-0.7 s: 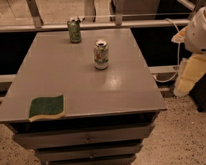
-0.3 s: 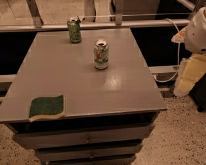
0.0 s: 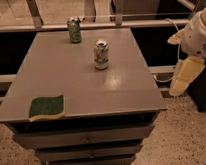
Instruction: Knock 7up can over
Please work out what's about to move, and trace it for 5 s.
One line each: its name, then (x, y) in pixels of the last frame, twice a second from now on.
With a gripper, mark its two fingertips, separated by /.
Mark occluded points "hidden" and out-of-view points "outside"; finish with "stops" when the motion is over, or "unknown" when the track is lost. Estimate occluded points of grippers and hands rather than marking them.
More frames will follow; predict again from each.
robot gripper: (168, 41)/(174, 94) (156, 41)/(158, 87) (152, 42)/(152, 84) (149, 41)/(148, 82) (142, 38)/(139, 77) (129, 34)/(126, 68) (119, 33)/(117, 64) (108, 35)/(108, 65) (101, 37)/(104, 66) (96, 38)/(103, 67) (94, 37)/(107, 70)

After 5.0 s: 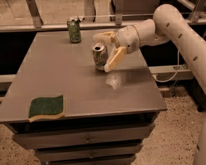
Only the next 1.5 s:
7up can: (100, 56) (100, 67) (103, 74) (101, 74)
robot gripper: (94, 37)/(107, 70) (89, 50)/(107, 85) (86, 60)/(107, 96) (96, 55)/(114, 91)

